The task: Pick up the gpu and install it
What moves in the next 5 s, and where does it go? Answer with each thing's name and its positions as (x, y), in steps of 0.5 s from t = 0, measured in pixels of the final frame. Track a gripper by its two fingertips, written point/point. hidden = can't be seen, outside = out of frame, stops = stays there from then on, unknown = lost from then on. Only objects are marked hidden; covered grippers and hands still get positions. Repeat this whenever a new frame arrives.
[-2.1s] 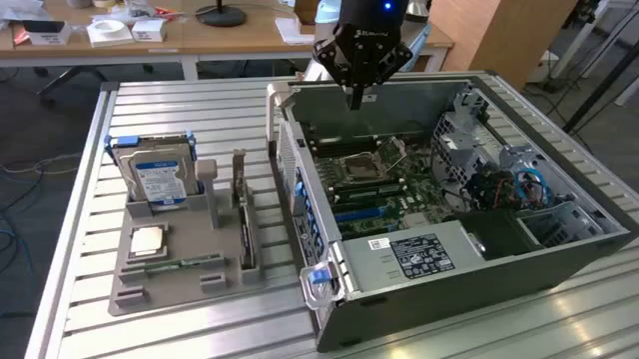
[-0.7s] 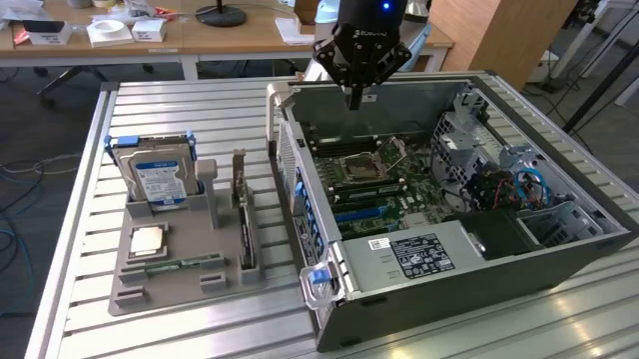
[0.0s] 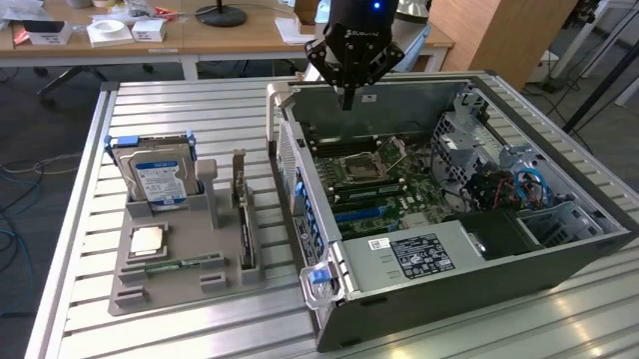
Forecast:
gripper: (343, 107)/(342, 107) (335, 107)/(334, 107) (325, 108)/(324, 108) (315, 109)/(315, 109) (309, 109)/(309, 109) (300, 110)/(300, 110) (291, 111)/(291, 111) (281, 112)/(281, 112) (273, 113)/(273, 113) (263, 115)/(263, 115) (255, 117)/(255, 117)

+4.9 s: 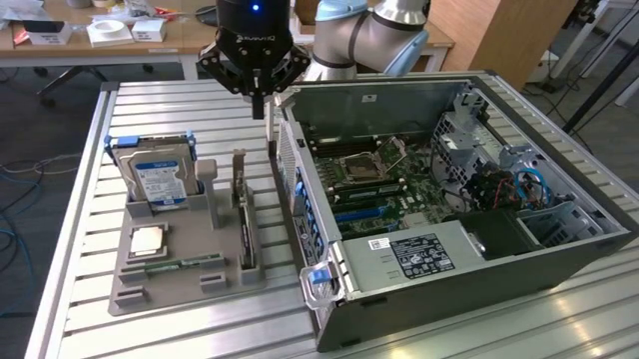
gripper: (258, 116)/(258, 116) (245, 119)/(245, 119) (240, 119)/(240, 120) (240, 120)/(240, 120) (241, 126)/(241, 126) (243, 133)/(242, 133) (243, 140)/(243, 140) (244, 145)/(244, 145) stops

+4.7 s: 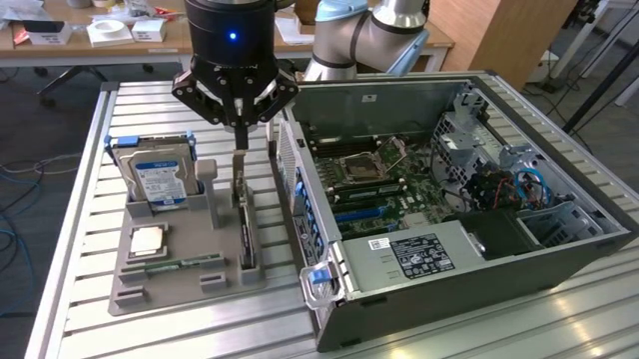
gripper: (242, 146)/(241, 146) (241, 146)/(241, 146) (241, 146)/(241, 146) (243, 146)/(240, 146) (251, 145)/(232, 146) (252, 146)/(230, 147) (252, 151)/(231, 153) (252, 157)/(231, 158) (252, 162)/(231, 163) (252, 166)/(231, 168) (251, 171)/(231, 172)

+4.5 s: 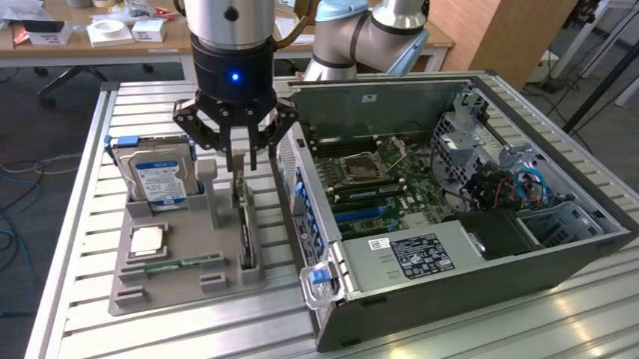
gripper: (252, 166)/(231, 168) (251, 171)/(231, 172) (251, 176)/(231, 177) (250, 181)/(231, 182) (250, 185)/(231, 186) (250, 190)/(231, 191) (250, 194)/(231, 195) stops

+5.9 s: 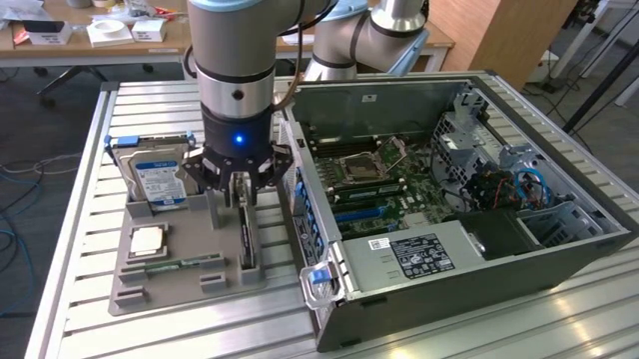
gripper: (252, 202)/(229, 203) (252, 203)/(229, 204) (253, 205)/(229, 207) (253, 208)/(230, 210) (253, 210)/(230, 211) (253, 212)/(230, 214) (254, 212)/(231, 214) (254, 213)/(231, 215) (254, 216)/(232, 218) (255, 219)/(232, 221) (255, 222)/(232, 223)

